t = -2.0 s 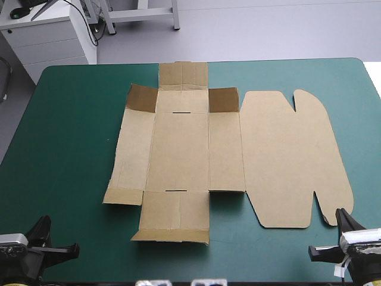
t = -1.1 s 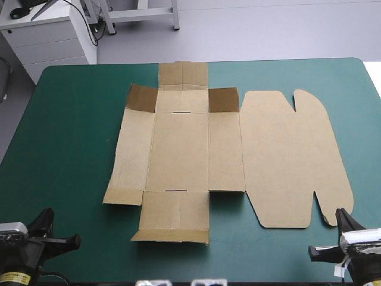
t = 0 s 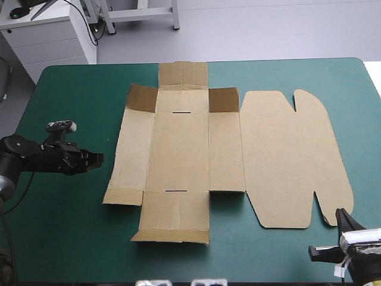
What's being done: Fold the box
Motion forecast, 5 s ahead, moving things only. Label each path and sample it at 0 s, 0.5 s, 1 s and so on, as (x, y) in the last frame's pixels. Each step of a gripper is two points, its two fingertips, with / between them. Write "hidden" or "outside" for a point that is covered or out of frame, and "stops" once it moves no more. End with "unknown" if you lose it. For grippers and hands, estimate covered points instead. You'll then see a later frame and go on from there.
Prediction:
brown cardboard box: (227, 156) (227, 156) (227, 156) (227, 156) (227, 156) (227, 156) (226, 156) (227, 155) (230, 155) (224, 154) (208, 160)
left gripper: (102, 157)/(102, 160) (107, 166)/(109, 169) (113, 164)/(117, 160) (114, 165)/(118, 161) (116, 166)/(121, 161) (122, 166)/(128, 160) (129, 166)/(136, 160) (134, 167)/(141, 161) (138, 168)/(142, 166) (138, 158)/(142, 156) (144, 136)/(148, 135)

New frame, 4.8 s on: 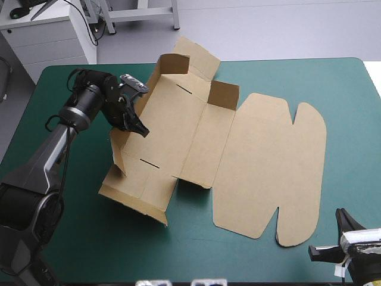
brown cardboard box: (216, 150) (191, 181) (203, 193) (213, 200) (219, 201) (218, 200) (217, 200) (216, 200) (213, 201) stops
left gripper: (143, 136)/(147, 133) (145, 136)/(149, 138) (156, 142)/(158, 146) (166, 146)/(166, 152) (172, 149)/(172, 155) stops
right gripper: (338, 210)/(343, 209) (338, 210)/(343, 209) (338, 210)/(343, 209) (336, 205)/(340, 204) (329, 193)/(334, 191) (321, 126)/(323, 121) (301, 113)/(302, 109) (289, 111)/(289, 107) (288, 136)/(288, 131) (283, 161)/(284, 157) (274, 171)/(275, 167)

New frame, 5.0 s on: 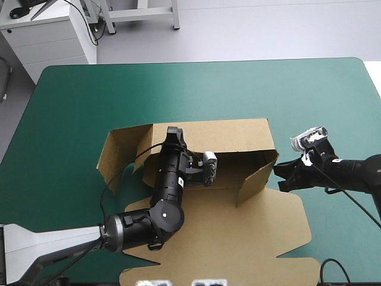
brown cardboard box: (211, 202) (212, 202) (213, 203) (212, 203) (211, 203) (208, 204) (208, 201) (209, 196) (209, 191) stops
left gripper: (170, 148)/(170, 154) (172, 149)/(172, 155) (173, 150)/(173, 155) (173, 150)/(173, 155) (172, 149)/(172, 155) (171, 144)/(171, 158) (174, 139)/(172, 165) (179, 140)/(175, 171) (183, 142)/(178, 178) (112, 117)/(146, 179) (86, 135)/(111, 171)
right gripper: (274, 171)/(274, 167) (268, 175)/(283, 167) (261, 177)/(287, 167) (254, 175)/(278, 165) (255, 170)/(273, 163) (261, 168)/(270, 165) (259, 162)/(267, 159) (256, 151)/(263, 148) (253, 140)/(259, 137) stops

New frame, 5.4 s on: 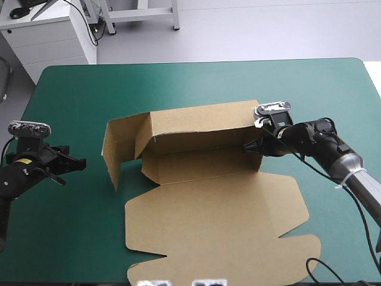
brown cardboard box: (211, 194) (212, 199) (213, 203) (212, 203) (214, 200) (216, 196) (215, 196) (213, 196) (213, 196) (214, 193) (227, 167)
left gripper: (67, 149)/(85, 164) (67, 152)/(86, 166) (67, 154)/(87, 167) (67, 153)/(86, 160) (67, 153)/(85, 158) (67, 153)/(84, 158) (67, 153)/(85, 158) (67, 153)/(86, 157) (67, 153)/(86, 157) (67, 152)/(86, 157) (71, 148)/(88, 153)
right gripper: (255, 142)/(261, 139) (263, 157)/(270, 155) (271, 171)/(278, 170) (269, 171)/(276, 170) (262, 152)/(269, 152) (254, 134)/(263, 133) (253, 141)/(270, 141) (252, 148)/(278, 149) (253, 154)/(271, 154) (257, 156)/(266, 155) (279, 129)/(287, 127)

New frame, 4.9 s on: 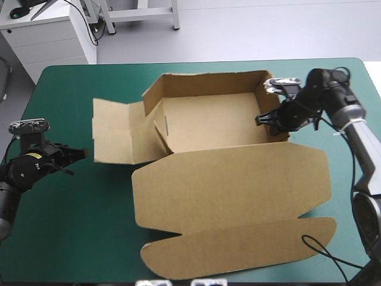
brown cardboard box: (221, 172) (218, 140) (222, 161) (225, 175) (225, 181) (223, 182) (225, 182) (225, 183) (227, 184) (227, 182) (225, 179)
left gripper: (70, 148)/(88, 153) (91, 144)/(101, 148) (118, 137)/(121, 141) (129, 137)/(131, 140) (139, 135)/(140, 139) (151, 130)/(151, 134) (154, 126)/(155, 131) (150, 123)/(151, 128) (149, 128)/(153, 142) (157, 134)/(165, 150) (156, 142)/(167, 150)
right gripper: (273, 132)/(281, 130) (297, 108)/(305, 107) (278, 121)/(286, 119) (270, 132)/(278, 130) (267, 138)/(275, 136) (264, 138)/(272, 136) (266, 139)/(273, 137) (265, 139)/(273, 137) (262, 135)/(269, 133) (260, 132)/(268, 129) (260, 130)/(268, 128)

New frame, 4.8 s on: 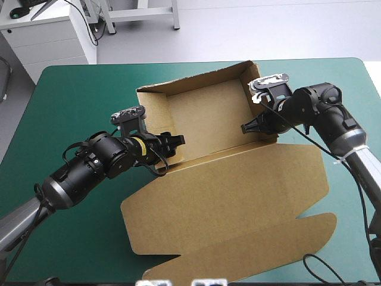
brown cardboard box: (226, 180) (221, 177) (212, 172) (213, 174) (214, 192) (215, 199) (216, 197) (219, 191) stops
left gripper: (163, 136)/(174, 151) (150, 144)/(160, 146) (146, 134)/(154, 135) (152, 133)/(159, 133) (154, 150)/(161, 150) (154, 157)/(162, 158) (147, 159)/(165, 162) (146, 152)/(173, 155) (146, 145)/(174, 147) (133, 130)/(161, 131) (110, 125)/(141, 120)
right gripper: (260, 130)/(267, 128) (260, 130)/(268, 128) (258, 130)/(266, 129) (257, 132)/(264, 131) (254, 149)/(262, 148) (254, 155)/(261, 154) (249, 152)/(265, 151) (243, 142)/(268, 141) (245, 135)/(269, 132) (242, 118)/(266, 116) (241, 119)/(266, 116)

